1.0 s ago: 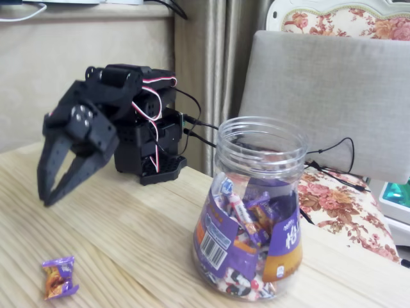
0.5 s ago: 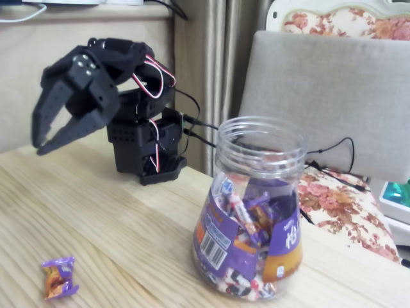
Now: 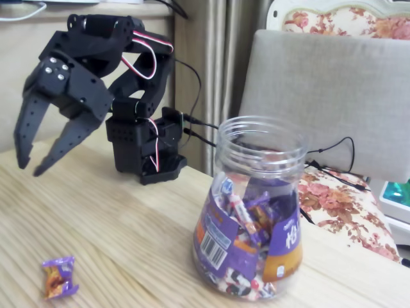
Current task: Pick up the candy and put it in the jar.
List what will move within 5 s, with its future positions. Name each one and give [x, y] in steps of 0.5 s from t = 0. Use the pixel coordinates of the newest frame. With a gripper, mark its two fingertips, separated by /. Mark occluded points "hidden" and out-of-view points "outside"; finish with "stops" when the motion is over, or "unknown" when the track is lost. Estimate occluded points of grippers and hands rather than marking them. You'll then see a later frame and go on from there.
purple and orange wrapped candy: [60, 278] [60, 278] [60, 278] [60, 278] [59, 277] [59, 273] [49, 271] [49, 271] [48, 271] [42, 274] [48, 275]
black robot gripper: [22, 168]/[35, 175] [0, 216]/[59, 222] [24, 249]/[77, 245] [31, 273]/[80, 268] [45, 280]/[86, 275] [61, 258]/[79, 258] [50, 212]/[66, 215] [20, 243]/[73, 241] [9, 257]/[60, 258] [18, 267]/[68, 269] [36, 275]/[68, 276]

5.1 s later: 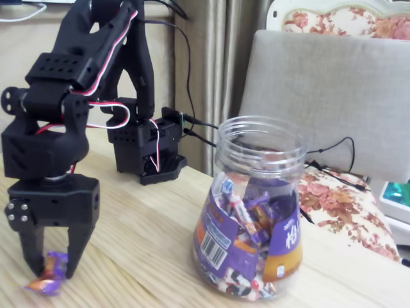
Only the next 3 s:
purple and orange wrapped candy: [50, 275] [60, 251] [75, 160] [129, 56] [221, 66] [264, 117] [258, 213]
black robot gripper: [40, 277]/[68, 278] [53, 250]/[74, 256] [65, 149]/[89, 158] [126, 46]/[137, 51] [229, 59]/[217, 63] [274, 92]/[263, 96] [273, 110]/[260, 118]

